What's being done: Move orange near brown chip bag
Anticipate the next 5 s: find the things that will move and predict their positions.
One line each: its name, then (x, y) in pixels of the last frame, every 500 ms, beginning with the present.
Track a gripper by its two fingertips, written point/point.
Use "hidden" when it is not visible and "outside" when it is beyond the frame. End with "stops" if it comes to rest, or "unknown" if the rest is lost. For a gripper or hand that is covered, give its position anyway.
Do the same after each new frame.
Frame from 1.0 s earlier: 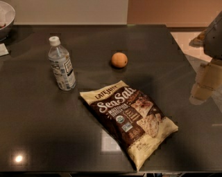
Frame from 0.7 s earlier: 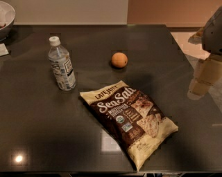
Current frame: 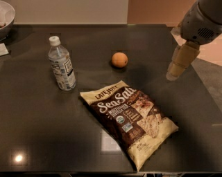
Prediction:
orange: (119, 60) (119, 60) (119, 60) (119, 60) (119, 60) (119, 60) (121, 59) (125, 61) (128, 66) (130, 70) (131, 73)
robot gripper: (170, 78)/(173, 32) (154, 74)/(159, 35) (138, 70)/(144, 38) (125, 68)/(133, 42) (119, 70)/(126, 46) (118, 67)/(123, 52) (119, 65)/(123, 53) (125, 68)/(127, 54) (129, 73)/(129, 59) (132, 78)/(130, 63) (134, 81)/(131, 66)

